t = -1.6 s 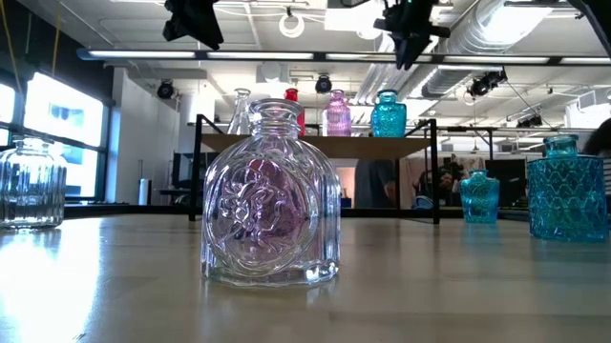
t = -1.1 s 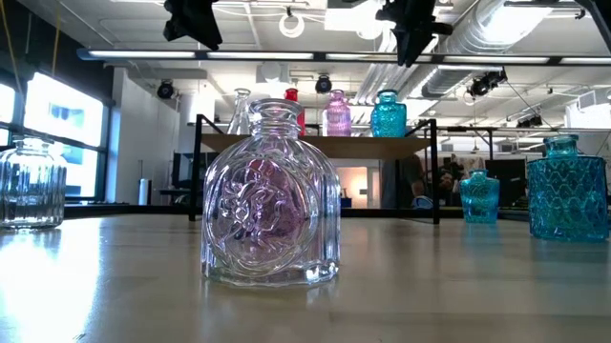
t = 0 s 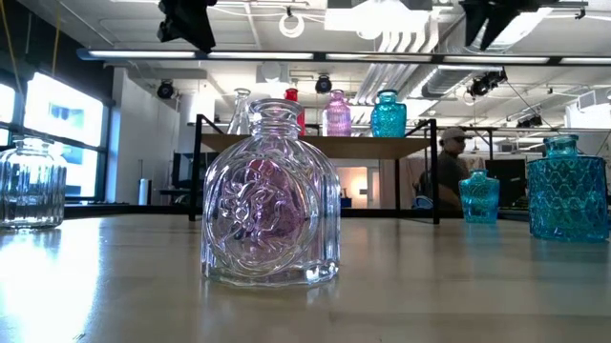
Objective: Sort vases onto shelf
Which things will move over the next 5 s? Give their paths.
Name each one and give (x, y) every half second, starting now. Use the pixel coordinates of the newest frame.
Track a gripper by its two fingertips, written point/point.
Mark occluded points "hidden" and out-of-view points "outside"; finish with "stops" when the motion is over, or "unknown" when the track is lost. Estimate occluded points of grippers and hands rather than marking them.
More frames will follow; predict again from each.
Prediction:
robot's right gripper: (467, 48)/(480, 51) (494, 73)/(509, 75) (486, 113)/(501, 115) (485, 141)/(501, 142) (478, 159)/(494, 159) (478, 163)/(494, 162) (480, 163)/(497, 162) (480, 163)/(497, 163) (477, 163)/(495, 163) (481, 163)/(500, 163) (481, 166)/(500, 166)

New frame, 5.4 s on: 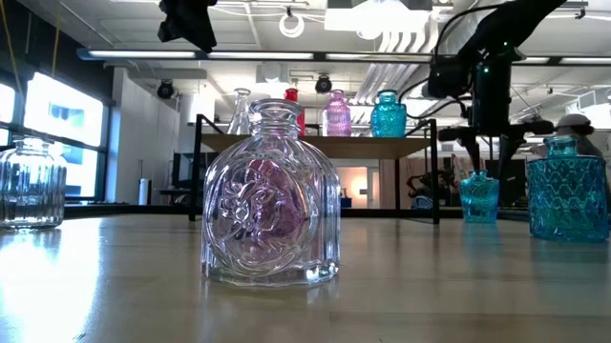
small teal glass vase: (479, 197) (484, 197) (494, 197) (495, 187) (489, 163) (478, 119) (455, 90) (424, 86) (407, 94) (399, 107) (396, 111)
robot's right gripper: (479, 176)/(498, 175) (489, 179)/(493, 179) (497, 175)/(497, 175) (497, 167)/(497, 167) (498, 149)/(498, 149) (490, 92)/(490, 92) (460, 69)/(460, 69) (429, 63)/(429, 63) (411, 72)/(411, 72) (403, 86)/(403, 86) (402, 91)/(402, 91)

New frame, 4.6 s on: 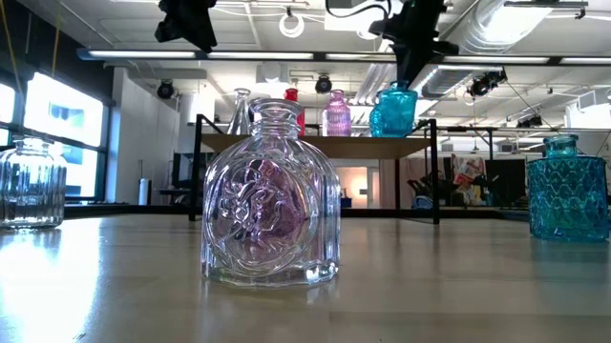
robot's left gripper: (211, 52)/(215, 47) (211, 52)/(215, 47) (211, 52)/(215, 47) (211, 52)/(215, 47) (211, 52)/(215, 47) (211, 52)/(215, 47) (211, 52)/(215, 47) (211, 52)/(215, 47) (211, 52)/(215, 47) (206, 47)/(209, 40) (154, 39)/(158, 32)
robot's right gripper: (402, 88)/(402, 88) (400, 91)/(400, 91) (398, 94)/(398, 94) (397, 97)/(397, 97) (397, 97)/(399, 98) (396, 97)/(401, 98) (397, 97)/(402, 97) (394, 96)/(399, 96) (398, 81)/(403, 82) (410, 69)/(415, 71) (410, 63)/(414, 65)

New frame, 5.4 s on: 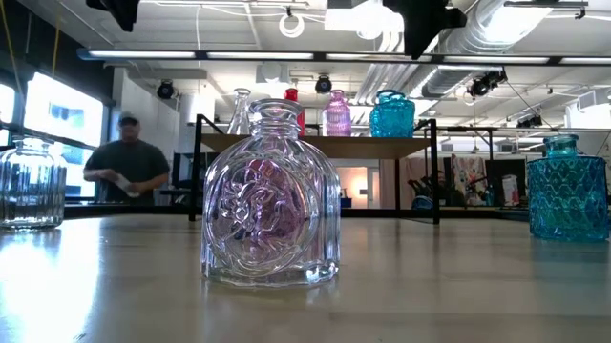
clear ribbed glass vase: (31, 184) (31, 184) (26, 184) (22, 185) (25, 184) (36, 166) (88, 94) (149, 57) (203, 46) (212, 73) (220, 94)
robot's left gripper: (129, 31)/(131, 25) (72, 58)/(74, 54) (31, 107)/(35, 106) (20, 143)/(25, 143) (21, 160)/(26, 161) (35, 145)/(37, 144) (76, 68)/(77, 67) (150, 27)/(152, 26) (187, 32)/(189, 30) (205, 56)/(206, 55) (209, 79)/(210, 78)
robot's right gripper: (408, 57)/(413, 59) (408, 41)/(413, 45) (412, 28)/(417, 32) (415, 20)/(420, 25) (415, 19)/(421, 24) (415, 19)/(421, 24) (413, 22)/(419, 26) (411, 28)/(416, 32) (408, 38)/(413, 41) (403, 49)/(407, 52) (404, 55)/(408, 57)

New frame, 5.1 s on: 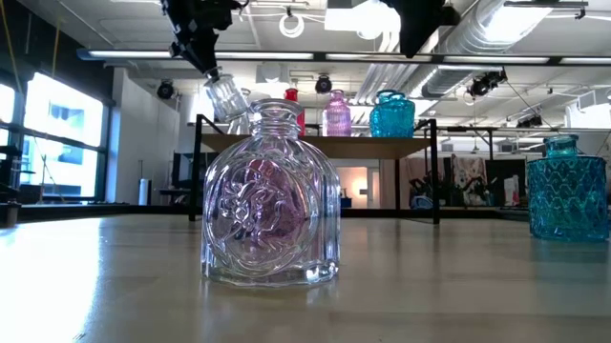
clear ribbed glass vase: (225, 96) (229, 98) (228, 100) (229, 110) (230, 114) stops
robot's left gripper: (215, 80)/(216, 79) (220, 81)/(221, 81) (222, 81)/(222, 82) (223, 89)/(223, 90) (226, 98)/(226, 98) (224, 98)/(224, 99) (227, 85)/(227, 85) (228, 97)/(227, 97) stops

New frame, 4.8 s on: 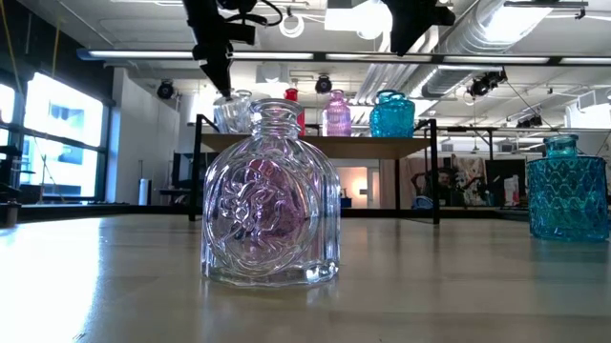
robot's left gripper: (230, 96)/(229, 98) (229, 95)/(229, 97) (234, 86)/(235, 87) (230, 69)/(231, 68) (210, 56)/(210, 51) (192, 49)/(191, 43) (169, 8)/outside outside outside outside outside
robot's right gripper: (394, 53)/(399, 56) (394, 53)/(399, 56) (394, 53)/(399, 56) (394, 51)/(398, 54) (391, 47)/(395, 50) (363, 28)/(368, 33) (332, 38)/(338, 44) (295, 45)/(301, 52) (281, 62)/(295, 74) (285, 94)/(301, 103) (287, 113)/(301, 119)

